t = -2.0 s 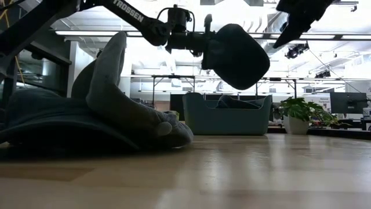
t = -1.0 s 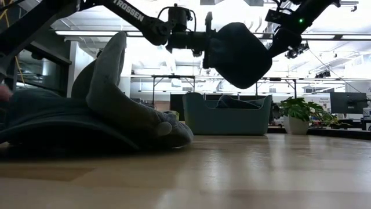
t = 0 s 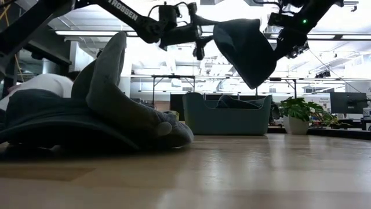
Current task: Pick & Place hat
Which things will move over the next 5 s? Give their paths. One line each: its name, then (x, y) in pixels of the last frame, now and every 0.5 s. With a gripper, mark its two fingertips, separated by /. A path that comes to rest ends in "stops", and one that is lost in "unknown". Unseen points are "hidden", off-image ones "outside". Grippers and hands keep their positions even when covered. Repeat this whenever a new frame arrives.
black cap: (246, 51) (235, 52) (225, 66) (231, 95) (227, 96) (228, 102) (230, 109) stops
robot's left gripper: (222, 32)/(221, 23) outside outside outside outside outside outside outside outside (210, 11)/outside (196, 20)/(209, 4)
robot's right gripper: (268, 64)/(268, 64) (263, 59)/(263, 59) (249, 71)/(249, 71) (253, 93)/(253, 93) (248, 94)/(248, 94) (250, 103)/(250, 103) (249, 103)/(246, 103) (252, 89)/(249, 87) (246, 34)/(246, 42) outside outside

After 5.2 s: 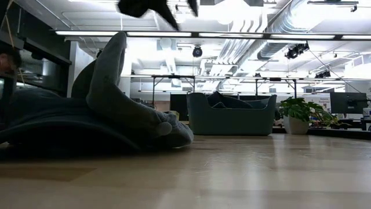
grey cap: (126, 102) (126, 102) (126, 102) (126, 103) (121, 105) (117, 103) (117, 102) (117, 102) (116, 102) (113, 104) (114, 105)
robot's left gripper: (181, 25)/(198, 12) (131, 17)/(155, 5) (111, 14)/(138, 2) (109, 53)/(142, 46) (112, 81)/(141, 78) (91, 78)/(118, 80) (87, 63)/(112, 65) (87, 63)/(113, 65) (86, 65)/(112, 68) (78, 74)/(103, 77) (91, 81)/(94, 82)

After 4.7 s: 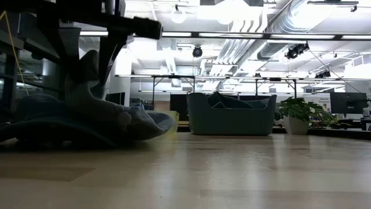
grey cap: (111, 105) (116, 105) (154, 70) (193, 36) (221, 8) (213, 6) (202, 5) (182, 6) (172, 5) (170, 5) (165, 10)
robot's left gripper: (78, 78)/(102, 82) (96, 78)/(96, 78) (144, 27)/(144, 27) outside outside outside outside outside outside outside outside
robot's right gripper: outside outside outside outside outside outside/(212, 1) (200, 2)/(184, 14) (177, 14)/(162, 22) (183, 15)/(166, 23) (198, 24)/(181, 34) (198, 8)/(176, 23)

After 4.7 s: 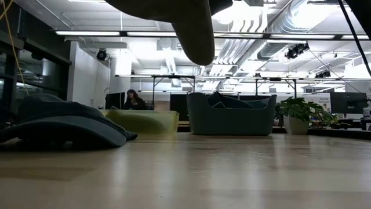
grey cap: (170, 5) (162, 13) (155, 21) (148, 29) (174, 54) (177, 51) (161, 38) (156, 37) (145, 47) (142, 66) (141, 86)
robot's left gripper: outside outside outside outside outside outside (94, 21)/(95, 15) (103, 23)/(106, 19) (111, 27)/(114, 23) (112, 25)/(115, 20) (110, 22)/(111, 16)
robot's right gripper: (199, 17)/(179, 28) (197, 7)/(177, 22) (192, 20)/(191, 21) (199, 37)/(199, 38) (218, 55)/(218, 55) (217, 44)/(217, 45) (187, 48)/(187, 48) (178, 49)/(178, 49) (163, 55)/(163, 55) (161, 77)/(161, 77) (167, 89)/(167, 89)

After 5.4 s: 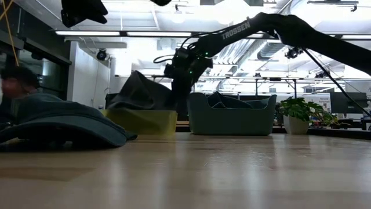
grey cap: (140, 98) (139, 103) (137, 109) stops
robot's left gripper: (107, 20)/(108, 13) (106, 19)/(106, 12) (106, 19)/(106, 12) (101, 22)/(102, 14) (84, 52)/(85, 47) (47, 88)/(55, 84) (37, 91)/(45, 87) (28, 91)/(49, 80) (20, 98)/(45, 90) (26, 103)/(53, 94) (38, 100)/(44, 98)
robot's right gripper: (166, 103)/(166, 103) (164, 105)/(164, 106) (164, 93)/(167, 94) (170, 63)/(172, 68) (180, 53)/(180, 63) (198, 42)/(196, 55) (233, 39)/(229, 53) (261, 52)/(255, 67) (264, 52)/(257, 68) (259, 49)/(252, 65) (258, 50)/(251, 66)

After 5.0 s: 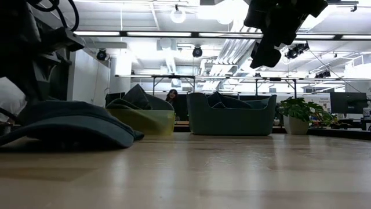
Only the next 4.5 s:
dark blue cap: (71, 124) (82, 121) (104, 98) (130, 55) (162, 19) (168, 0) stops
robot's left gripper: (38, 100)/(44, 98) (55, 90)/(56, 90) (96, 49)/(96, 49) (124, 0)/(124, 0) outside outside outside outside outside outside
robot's right gripper: (258, 50)/(251, 66) (258, 51)/(251, 66) (262, 44)/(254, 62) (252, 26)/(244, 49) (249, 5)/(238, 30) outside/(211, 17) outside/(196, 15) outside/(179, 13) outside/(178, 4) outside

